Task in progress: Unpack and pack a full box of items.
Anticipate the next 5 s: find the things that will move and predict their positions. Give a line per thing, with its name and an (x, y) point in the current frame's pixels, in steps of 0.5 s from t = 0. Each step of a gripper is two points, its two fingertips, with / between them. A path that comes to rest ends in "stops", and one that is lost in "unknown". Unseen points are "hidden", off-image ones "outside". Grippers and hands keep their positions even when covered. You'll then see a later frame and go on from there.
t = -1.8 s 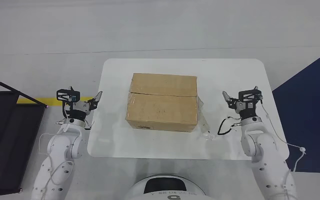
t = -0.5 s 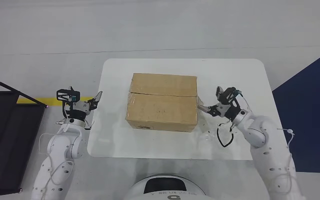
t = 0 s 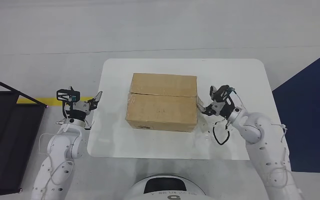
robot's right gripper: (192, 107)/(209, 88) (192, 102)/(212, 86) (196, 116)/(208, 94) (198, 100)/(216, 86) (193, 97)/(214, 84) (195, 108)/(210, 90) (198, 126)/(207, 101) (209, 105)/(227, 89) (200, 96)/(222, 84) (194, 95)/(215, 82) (194, 94)/(216, 82)

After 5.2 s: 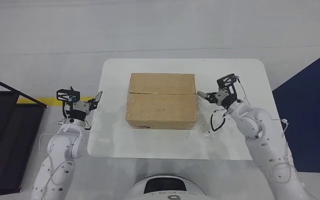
brown cardboard box: (162, 101) (162, 101) (162, 97) (162, 93) (162, 93) (162, 93) (162, 93) (162, 94) (162, 97) (162, 101) (162, 102)
robot's right gripper: (196, 92)/(219, 81) (190, 94)/(212, 81) (185, 70)/(210, 61) (183, 67)/(209, 59) (196, 78)/(217, 66) (202, 90)/(222, 77) (192, 104)/(207, 89) (192, 113)/(198, 92) (193, 128)/(198, 102) (193, 129)/(202, 104) (193, 121)/(204, 96)

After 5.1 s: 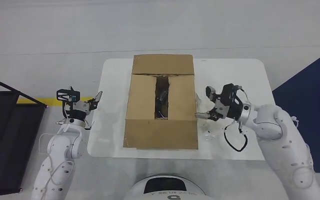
robot's left gripper: (69, 88)/(102, 92) (69, 88)/(102, 92) (69, 88)/(102, 92) (69, 88)/(102, 92) (55, 87)/(90, 88) (19, 89)/(57, 83) (69, 72)/(108, 84) (110, 73)/(136, 93) (135, 78)/(153, 101) (145, 78)/(165, 100) (144, 70)/(167, 92)
robot's right gripper: (194, 116)/(204, 89) (184, 117)/(194, 86) (159, 117)/(166, 86) (154, 111)/(162, 82) (133, 101)/(147, 70) (119, 111)/(127, 81) (159, 91)/(183, 63) (203, 102)/(230, 85) (199, 100)/(224, 85) (198, 99)/(220, 85) (198, 100)/(218, 85)

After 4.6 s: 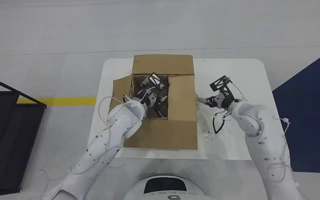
robot's left gripper: (145, 76)/(167, 97) (144, 73)/(163, 96) (148, 74)/(171, 94) (164, 68)/(189, 91) (181, 77)/(200, 101) (131, 48)/(163, 67) (74, 71)/(111, 78) (67, 74)/(104, 79) stops
robot's right gripper: (197, 99)/(219, 85) (198, 100)/(218, 85) (196, 101)/(215, 85) (215, 99)/(236, 86) (247, 112)/(269, 98) (254, 117)/(281, 101) (217, 111)/(243, 79) (189, 108)/(210, 75) (165, 107)/(178, 80) (164, 105)/(176, 78) (164, 105)/(176, 78)

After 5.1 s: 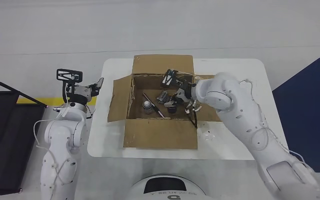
dark hollow metal cylinder: (172, 106) (172, 106) (172, 106) (180, 104) (187, 101) (205, 104) (237, 114) (238, 115) (236, 114) stops
robot's right gripper: (164, 106)/(177, 81) (162, 115)/(177, 94) (162, 116)/(177, 97) (163, 107)/(168, 101) (169, 98)/(177, 92) (209, 89)/(221, 88) (243, 109)/(253, 112) (237, 110)/(245, 113) (234, 108)/(243, 110) (230, 95)/(256, 104) (199, 74)/(224, 64)

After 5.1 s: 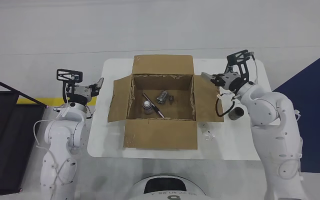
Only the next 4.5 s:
silver stepped metal part: (147, 107) (147, 107) (147, 107) (147, 106) (148, 101) (158, 91) (196, 87) (233, 84) (243, 91) (245, 101)
robot's right gripper: (200, 74)/(225, 65) (176, 90)/(196, 71) (147, 115)/(157, 90) (141, 116)/(150, 93) (141, 104)/(144, 97) (149, 89)/(156, 80) (196, 74)/(207, 68) (223, 73)/(234, 71) (253, 90)/(264, 91) (245, 97)/(255, 98)

